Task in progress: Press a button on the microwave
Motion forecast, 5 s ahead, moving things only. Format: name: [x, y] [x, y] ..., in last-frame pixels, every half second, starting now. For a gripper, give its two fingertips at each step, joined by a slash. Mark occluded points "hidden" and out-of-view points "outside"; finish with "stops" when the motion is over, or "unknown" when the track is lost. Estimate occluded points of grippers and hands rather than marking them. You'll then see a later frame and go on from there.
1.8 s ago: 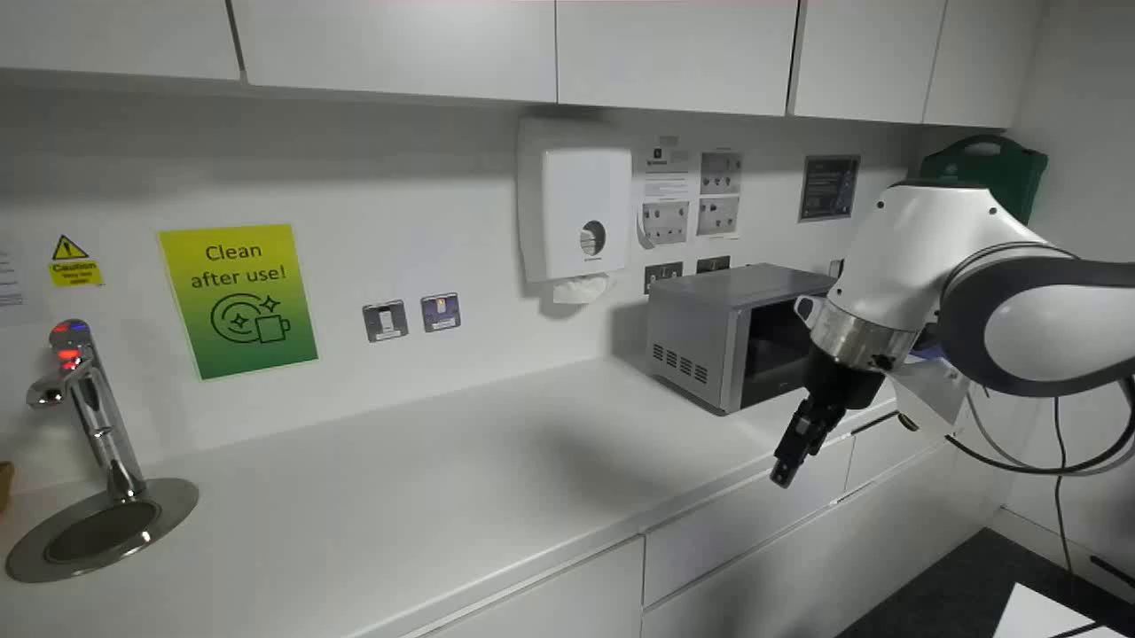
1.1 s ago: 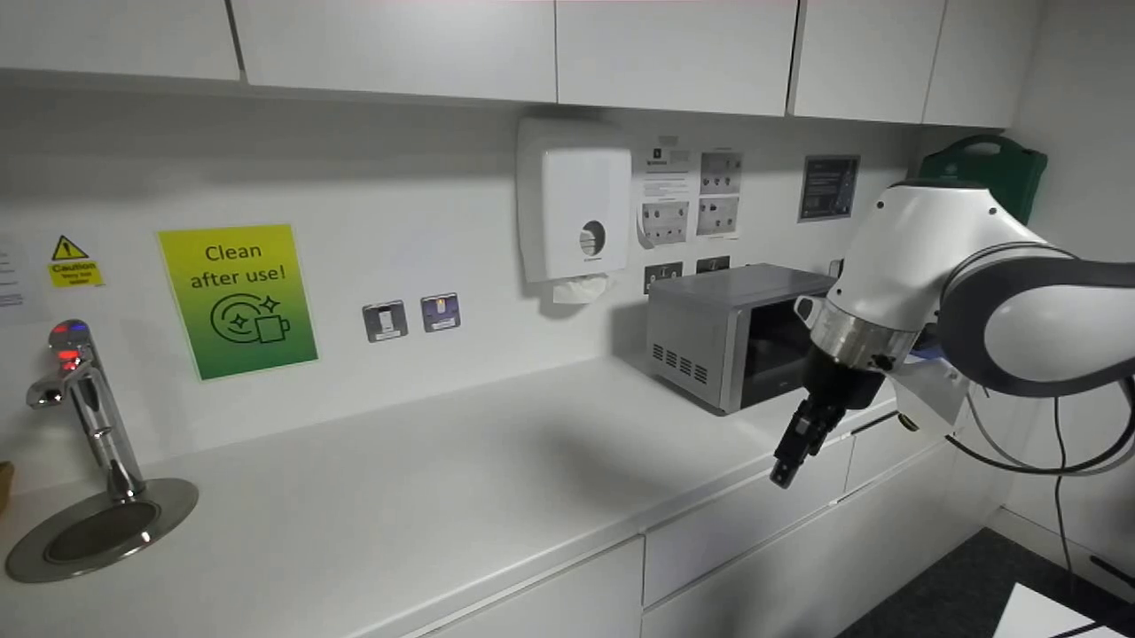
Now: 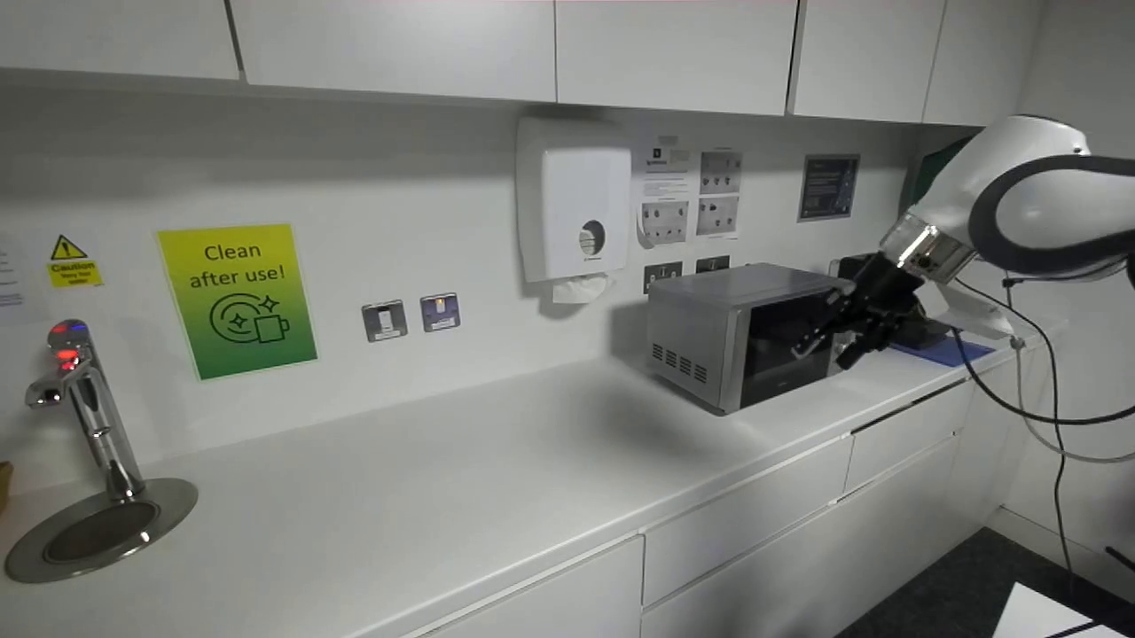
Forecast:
gripper: [838, 366]/[798, 358] [874, 316]/[838, 287] [874, 315]/[838, 286] [886, 314]/[850, 283] [924, 309]/[892, 272] [928, 308]/[903, 269] [923, 312]/[897, 276] [923, 312]/[897, 276] [924, 319]/[899, 282] [938, 329]/[920, 291] [925, 329]/[910, 294]

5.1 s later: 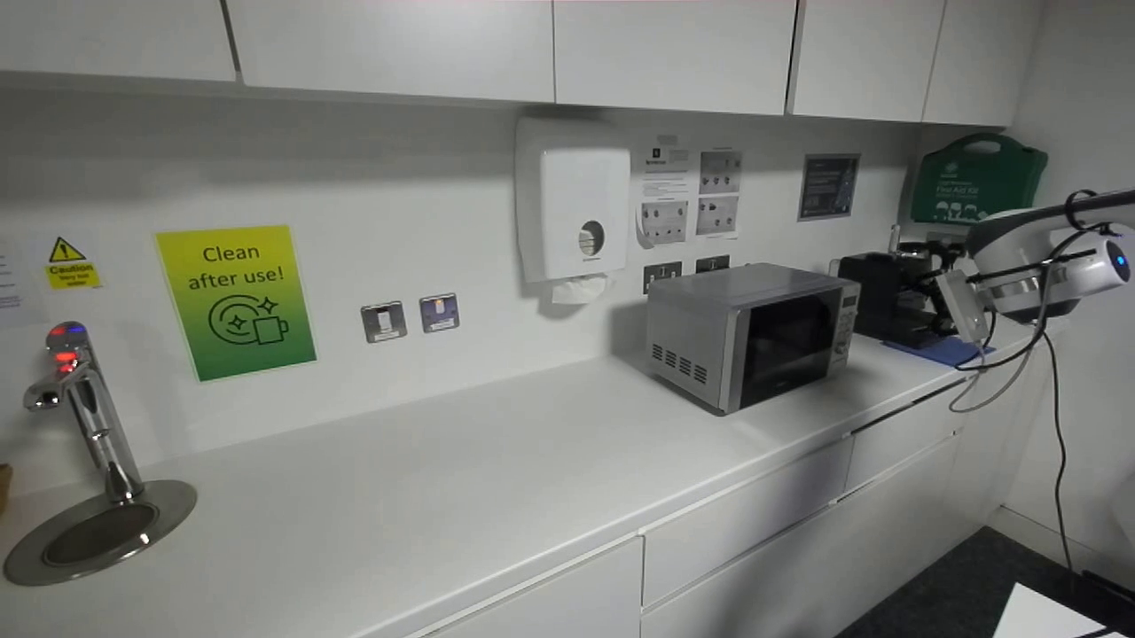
gripper: [916, 329]/[902, 298] [891, 328]/[886, 318] [883, 328]/[883, 328] [869, 325]/[869, 325] [862, 326]/[862, 326] [858, 328]/[858, 328] stops

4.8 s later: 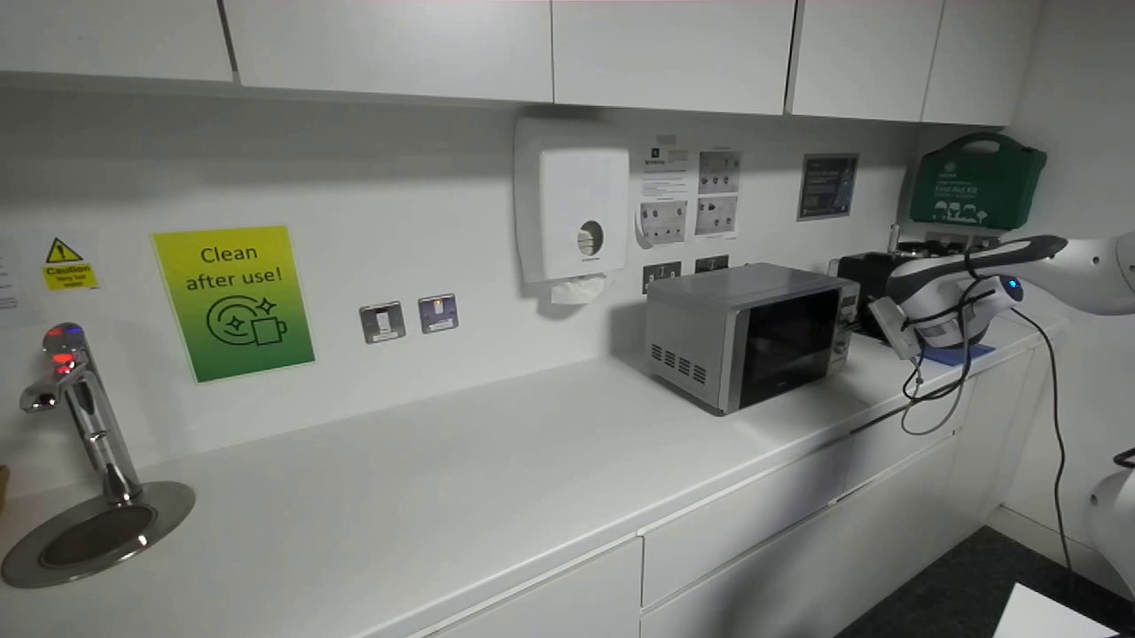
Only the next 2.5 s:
gripper: [852, 329]/[852, 329] [851, 329]/[851, 329] [849, 329]/[849, 329] [850, 330]/[850, 330] [888, 317]/[888, 317] [899, 346]/[899, 346]

